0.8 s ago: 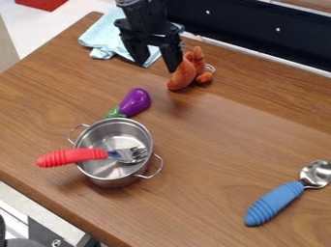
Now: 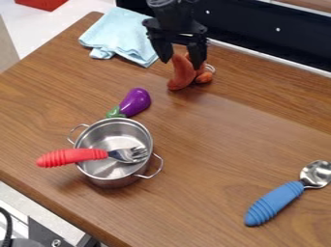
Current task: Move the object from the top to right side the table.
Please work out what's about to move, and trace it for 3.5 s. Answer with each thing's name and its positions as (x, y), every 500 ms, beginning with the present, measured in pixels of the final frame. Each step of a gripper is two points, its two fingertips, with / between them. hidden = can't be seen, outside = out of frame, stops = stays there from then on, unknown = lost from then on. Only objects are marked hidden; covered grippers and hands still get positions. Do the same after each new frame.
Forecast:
orange plush toy: (189, 70) (191, 72) (192, 74) (195, 75) (200, 76) (230, 110) (243, 127) (245, 132)
black robot gripper: (165, 62)/(197, 69) (171, 71)/(202, 78) (177, 79)/(207, 87) (182, 80)/(206, 88) (187, 82)/(213, 91) (215, 114)/(244, 124) (223, 128)/(259, 139) (219, 126)/(259, 138)

